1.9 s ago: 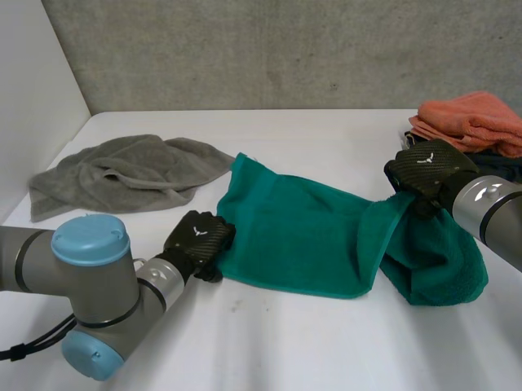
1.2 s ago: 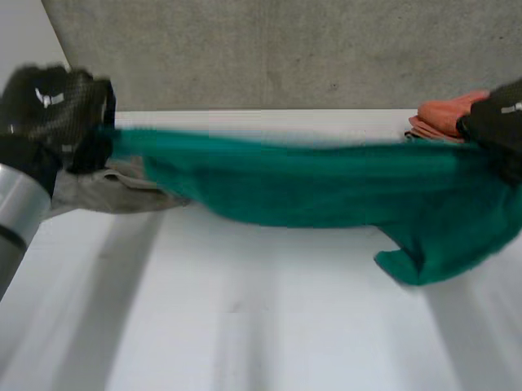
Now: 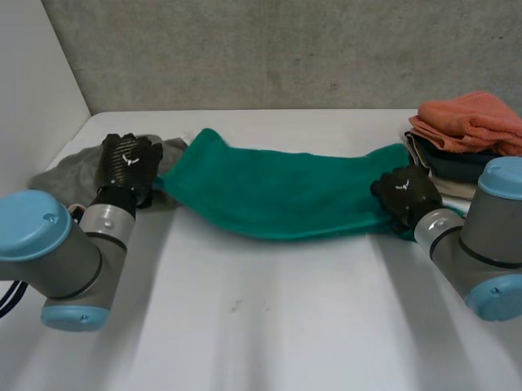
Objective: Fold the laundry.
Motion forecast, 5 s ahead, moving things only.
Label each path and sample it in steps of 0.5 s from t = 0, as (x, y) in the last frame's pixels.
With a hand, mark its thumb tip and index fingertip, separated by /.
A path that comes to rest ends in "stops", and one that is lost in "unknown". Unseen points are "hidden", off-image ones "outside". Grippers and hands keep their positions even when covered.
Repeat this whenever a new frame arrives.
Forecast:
green towel: (298, 193) (306, 195) (304, 213) (303, 231) (303, 239) (298, 238) (293, 238) (293, 238) (297, 237) (307, 243) (301, 249)
left robot hand: (150, 198)/(158, 171) (135, 183)/(144, 155) (142, 192)/(152, 164) (150, 200)/(160, 173) (160, 194)/(170, 169) (159, 226)/(175, 178) (158, 251)/(179, 182) (156, 245)/(176, 172) (156, 242)/(175, 168) (148, 232)/(166, 154) (174, 239)/(195, 161)
right robot hand: (396, 229)/(376, 196) (415, 241)/(400, 196) (425, 236)/(407, 197) (435, 230)/(414, 198) (431, 213)/(409, 191) (442, 248)/(422, 220) (453, 277)/(433, 241) (456, 279)/(432, 235) (468, 270)/(447, 238) (441, 229)/(418, 199) (395, 228)/(367, 188)

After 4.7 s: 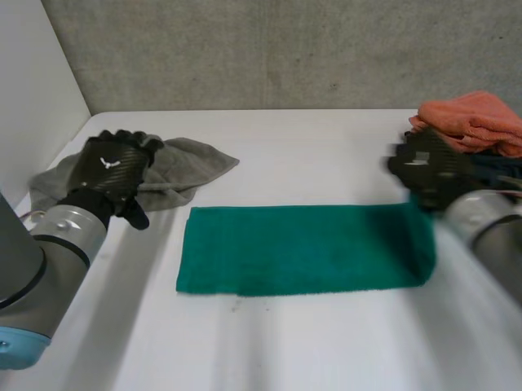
green towel: (312, 248) (294, 249) (275, 251) (272, 251) (270, 249) (264, 246) (272, 257) (257, 259) (250, 260) (246, 261) (245, 259)
left robot hand: (144, 226)/(160, 144) (195, 248)/(219, 172) (247, 270)/(278, 200) (236, 248)/(263, 179) (237, 238)/(261, 172) (180, 211)/(189, 171) (158, 226)/(168, 144) (213, 223)/(223, 137) (228, 218)/(247, 133) (235, 213)/(263, 129) (247, 223)/(286, 142)
right robot hand: (419, 205)/(391, 171) (380, 243)/(351, 199) (340, 281)/(311, 227) (336, 284)/(307, 236) (340, 281)/(311, 240) (347, 275)/(321, 236) (342, 248)/(321, 207) (311, 239)/(287, 162) (292, 269)/(261, 189) (276, 308)/(237, 235) (266, 307)/(230, 246)

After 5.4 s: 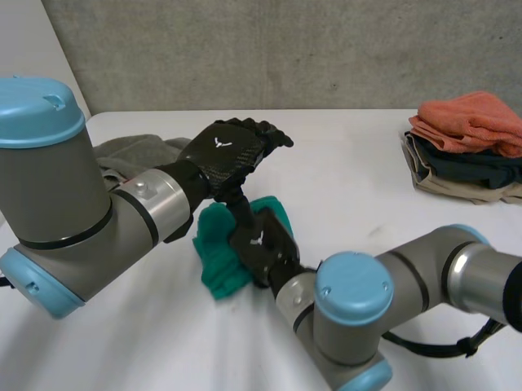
green towel: (245, 245) (426, 37) (465, 118) stops
gray towel: (130, 176) (130, 176) (130, 176) (130, 176) (130, 176) (134, 175) (170, 186) (253, 251) (254, 236) (259, 159) (260, 145)
left robot hand: (249, 223)/(291, 144) (246, 176)/(286, 86) (252, 200)/(292, 114) (263, 190)/(306, 97) (237, 150)/(273, 46) (108, 186)/(121, 136) (154, 173)/(167, 139) (246, 264)/(274, 199) (178, 265)/(192, 194) (160, 147)/(170, 107) (153, 116)/(163, 86)
right robot hand: (258, 283)/(232, 242) (461, 51)/(447, 16) (492, 145)/(488, 108) (489, 151)/(489, 84) outside (385, 220)/(349, 147) (396, 233)/(363, 160) (392, 240)/(361, 166) (354, 265)/(322, 199) (361, 138)/(339, 93) (373, 115)/(351, 71)

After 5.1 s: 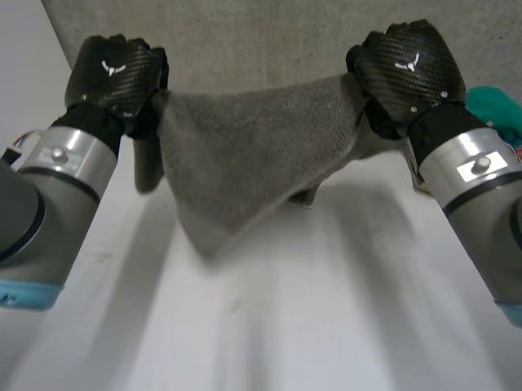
gray towel: (259, 151) (249, 248) (249, 248) (254, 243) (252, 236) (250, 233) (251, 232) (252, 218) (249, 182) (219, 175) (189, 169)
left robot hand: (153, 122)/(163, 91) (179, 202)/(193, 151) (165, 312)/(178, 243) (164, 282)/(173, 243) (134, 233)/(141, 206) (113, 205)/(119, 178) (110, 204)/(116, 177) (97, 194)/(103, 165) (56, 146)/(62, 112) (72, 113)/(81, 79) (88, 80)/(99, 45)
right robot hand: (376, 124)/(353, 77) (302, 228)/(283, 194) (311, 228)/(292, 195) (315, 240)/(287, 182) (346, 276)/(322, 215) (345, 306)/(329, 264) (346, 304)/(325, 257) (375, 249)/(355, 214) (476, 130)/(450, 91) (401, 146)/(373, 92) (326, 163)/(296, 92)

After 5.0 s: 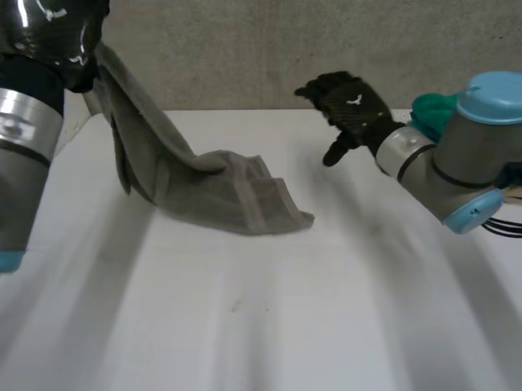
gray towel: (189, 169) (143, 178) (259, 147) (290, 197) (237, 91) (281, 191) (294, 200) (285, 188) (276, 177) (269, 163) (267, 141)
left robot hand: (88, 80)/(99, 45) (34, 64)/(47, 20) (65, 155)/(80, 121) (145, 165)/(155, 140) (117, 86)/(126, 62) (129, 209)/(140, 181) (118, 198)/(129, 169) (123, 147)/(134, 118) (128, 96)/(139, 67) (128, 54)/(138, 25) (107, 49)/(117, 20)
right robot hand: (326, 163)/(296, 92) (237, 216)/(214, 183) (403, 88)/(375, 47) (387, 166)/(368, 146) (394, 93)/(379, 62) (372, 239)/(357, 204) (417, 251)/(396, 223) (383, 244)/(374, 203) (349, 237)/(353, 184) (331, 216)/(343, 155) (375, 142)/(378, 93)

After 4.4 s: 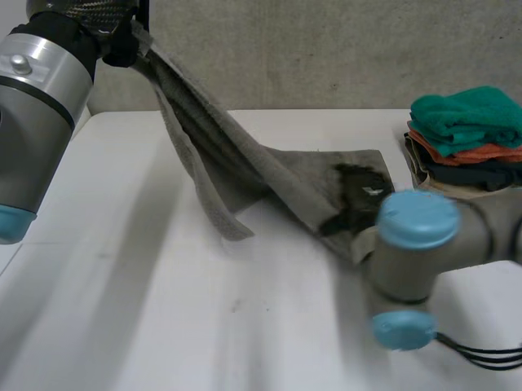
gray towel: (269, 167) (268, 145) (266, 123) (262, 139) (254, 211) (254, 240) (252, 238) (251, 236) (264, 236) (305, 244) (306, 248)
left robot hand: (132, 55)/(143, 26) (111, 50)/(121, 21) (90, 44)/(99, 15) (76, 101)/(88, 71) (73, 251)/(93, 217) (102, 245)/(117, 217) (115, 209)/(131, 174) (105, 223)/(125, 164) (98, 234)/(120, 162) (96, 226)/(115, 149) (106, 228)/(126, 148)
right robot hand: (322, 231)/(336, 168) (366, 157)/(371, 106) (411, 82)/(406, 44) (436, 88)/(422, 57) (432, 214)/(408, 185) (400, 223)/(376, 195) (384, 189)/(361, 143) (402, 222)/(380, 176) (438, 239)/(417, 207) (437, 209)/(419, 177) (317, 261)/(284, 221)

